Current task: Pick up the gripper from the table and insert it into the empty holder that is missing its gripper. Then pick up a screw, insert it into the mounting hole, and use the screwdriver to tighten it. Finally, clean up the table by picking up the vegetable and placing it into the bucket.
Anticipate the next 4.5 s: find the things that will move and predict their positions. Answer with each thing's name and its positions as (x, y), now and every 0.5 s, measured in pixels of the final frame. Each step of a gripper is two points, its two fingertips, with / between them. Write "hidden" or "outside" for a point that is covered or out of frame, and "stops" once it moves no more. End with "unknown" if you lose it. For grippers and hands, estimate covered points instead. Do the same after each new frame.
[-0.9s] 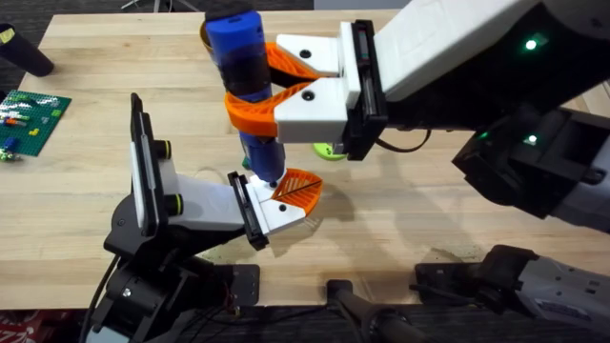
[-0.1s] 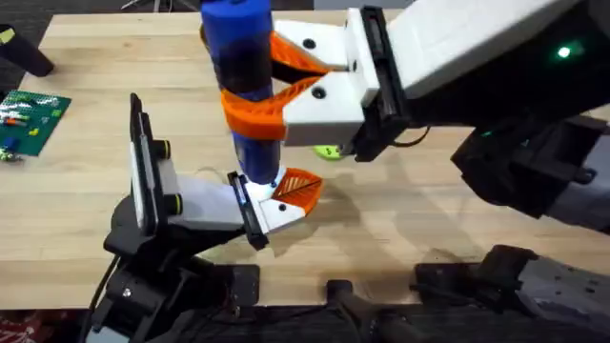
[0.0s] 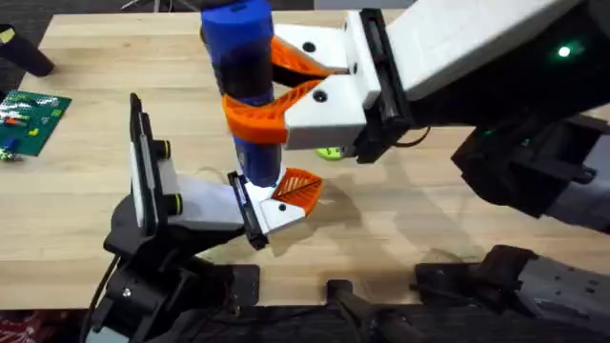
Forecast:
blue electric screwdriver: (248, 86) (261, 86) (259, 95) (256, 97) (254, 99) (254, 99) (254, 99) (254, 100) (249, 77) (279, 62)
robot's right gripper: (222, 80)/(222, 74) (237, 79)/(237, 73) (236, 88)/(235, 82) (235, 84)/(235, 78) (229, 91)/(229, 85) (229, 91)/(229, 85) (230, 92)/(230, 87) (230, 93)/(230, 88) (226, 78)/(226, 72) (226, 11)/(226, 5)

